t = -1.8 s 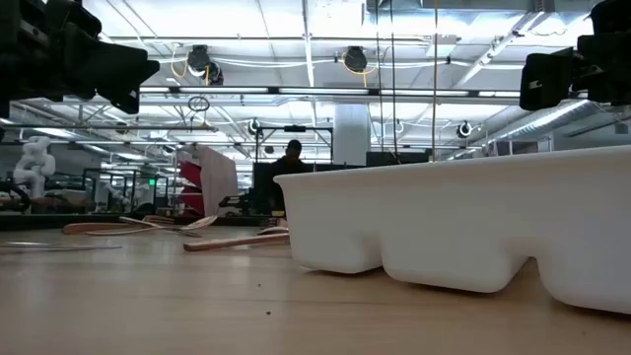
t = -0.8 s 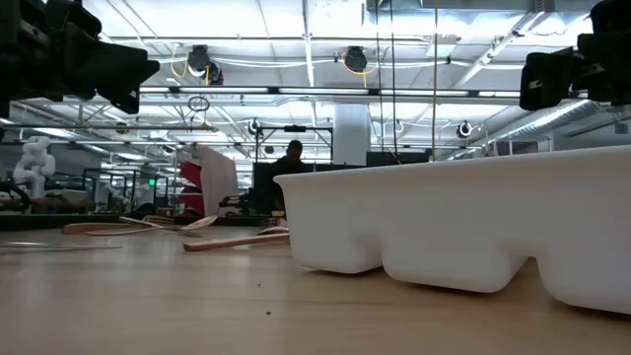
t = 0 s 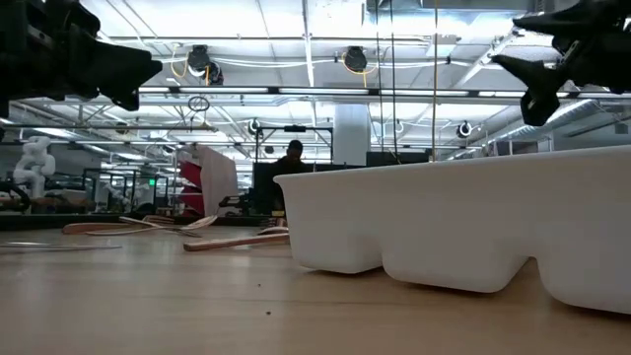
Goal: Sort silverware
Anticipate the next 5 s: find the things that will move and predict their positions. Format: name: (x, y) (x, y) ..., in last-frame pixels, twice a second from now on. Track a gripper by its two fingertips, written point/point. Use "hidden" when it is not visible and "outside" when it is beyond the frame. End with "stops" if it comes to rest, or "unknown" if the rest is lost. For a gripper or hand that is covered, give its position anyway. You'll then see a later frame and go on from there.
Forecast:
copper spoon: (154, 228) (154, 228) (154, 228) (154, 228) (154, 228) (154, 228) (154, 228) (154, 228) (156, 228) (160, 227) (207, 157)
robot's left gripper: (161, 67)/(151, 58) (160, 37)/(150, 23) outside (212, 69)/(215, 61) (226, 150)/(228, 145) (219, 183)/(227, 178) (201, 209)/(204, 200) (211, 218)/(213, 212) (210, 232)/(208, 224) (212, 233)/(212, 233) (236, 185)/(236, 185)
robot's right gripper: (507, 27)/(492, 58) (486, 69)/(485, 94) (487, 68)/(485, 94) (486, 69)/(485, 93) (484, 88)/(484, 114) stops

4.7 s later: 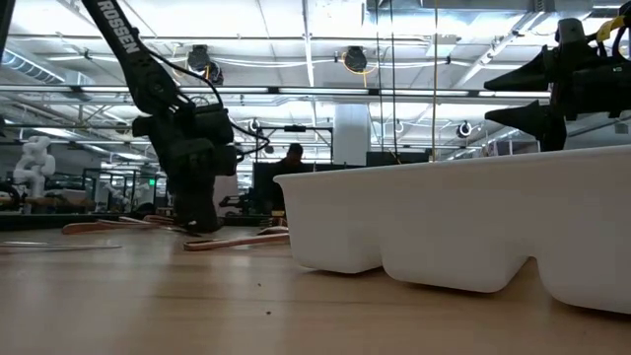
copper spoon: (161, 226) (237, 110) (301, 94) (365, 134) hidden hidden hidden hidden hidden hidden hidden
robot's left gripper: (215, 227)/(215, 227) (278, 115)/(278, 115) (333, 114)/(333, 114) (402, 142)/(402, 142) (427, 177)/(427, 177) (425, 187)/(425, 187) (431, 185)/(432, 185) (428, 189)/(432, 183) (426, 171)/(434, 157) (330, 178)/(338, 173) (347, 183)/(352, 176)
robot's right gripper: (484, 89)/(484, 115) (484, 88)/(484, 115) (484, 89)/(484, 115) (484, 89)/(484, 115) (483, 91)/(484, 116) (481, 95)/(483, 120) (481, 95)/(483, 120) (481, 95)/(483, 120) (481, 95)/(483, 120) (480, 100)/(482, 124) (480, 101)/(482, 125)

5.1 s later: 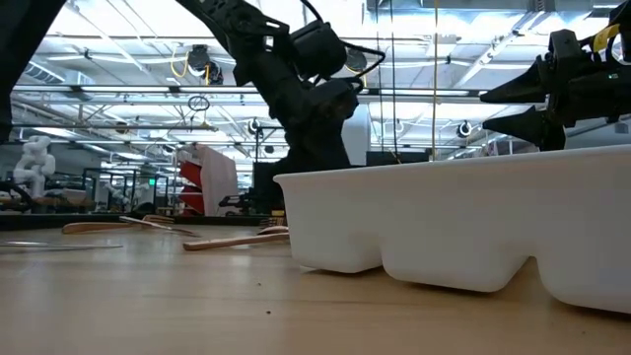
copper knife: (260, 240) (260, 240) (259, 240) (258, 241) (272, 234) (283, 233) (289, 237) (296, 242) (296, 245) (294, 246) (289, 246)
robot's left gripper: (343, 187)/(348, 181) (332, 195)/(336, 188) (330, 218)/(334, 211) (325, 232)/(329, 221) (328, 227)/(330, 214) (331, 219)/(335, 206) (323, 227)/(329, 215) (332, 237)/(339, 225) (343, 236)/(348, 222) (343, 244)/(350, 233) (344, 250)/(350, 242)

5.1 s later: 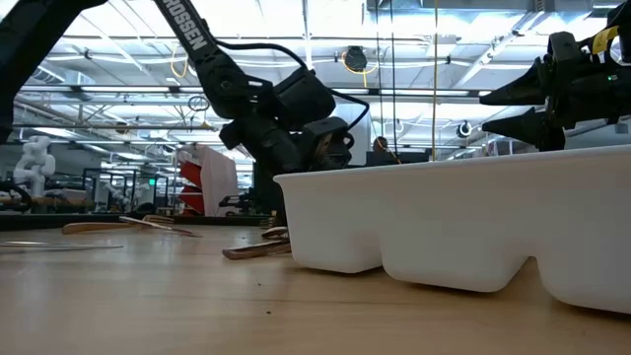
copper knife: (287, 247) (266, 239) (286, 222) (314, 199) (325, 191) (357, 170) (358, 170) hidden hidden hidden hidden
robot's left gripper: (346, 247)/(348, 243) (349, 232)/(349, 232) (351, 193)/(351, 193) (347, 165)/(347, 165) (356, 153)/(356, 153) (354, 125)/(354, 125) (354, 125)/(354, 125) (354, 125)/(354, 125) (336, 145)/(336, 145) (289, 143)/(289, 142) (271, 128)/(271, 128)
robot's right gripper: (479, 104)/(482, 127) (479, 104)/(482, 127) (479, 104)/(482, 127) (479, 104)/(482, 127) (472, 140)/(481, 165) (467, 138)/(475, 164) (433, 112)/(443, 131) (374, 159)/(384, 173) (363, 152)/(377, 168) (334, 190)/(356, 200) (325, 203)/(351, 211)

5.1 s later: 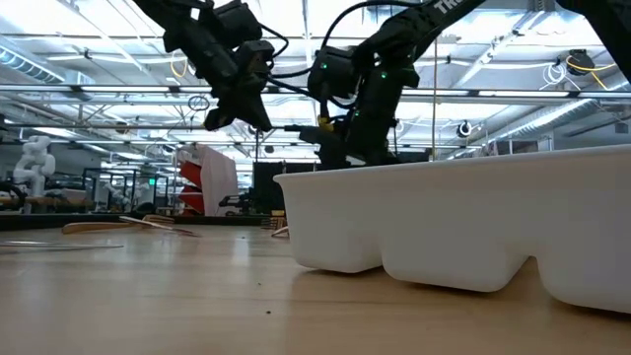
copper knife: hidden hidden hidden hidden hidden (359, 158) (395, 103) (467, 47) (477, 103) (486, 159) hidden
robot's right gripper: (326, 204)/(353, 211) (319, 215)/(347, 222) (324, 234)/(346, 239) (335, 238)/(336, 238) (319, 211)/(319, 211) (356, 110)/(356, 110) (408, 55)/(408, 55) (501, 33)/(501, 33) (505, 109)/(505, 109) (497, 146)/(497, 146) (480, 176)/(481, 176)

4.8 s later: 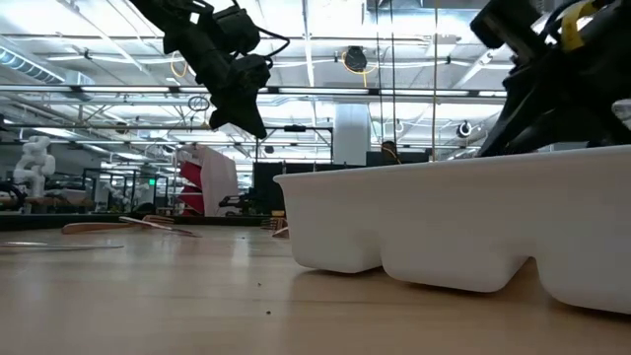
robot's left gripper: (264, 136)/(265, 136) (264, 136)/(265, 136) (264, 136)/(265, 136) (268, 134)/(269, 133) (270, 44)/(270, 43) outside (112, 59)/(113, 58) (49, 126)/(50, 125) outside outside outside
robot's right gripper: (478, 165)/(478, 165) (479, 174)/(487, 183) (476, 168)/(511, 202) (412, 69)/(434, 113) (362, 46)/(372, 72) (325, 78)/(331, 95) (375, 112)/(377, 123) (431, 112)/(421, 121) (431, 58)/(426, 70) (433, 53)/(429, 66) (433, 53)/(429, 66)

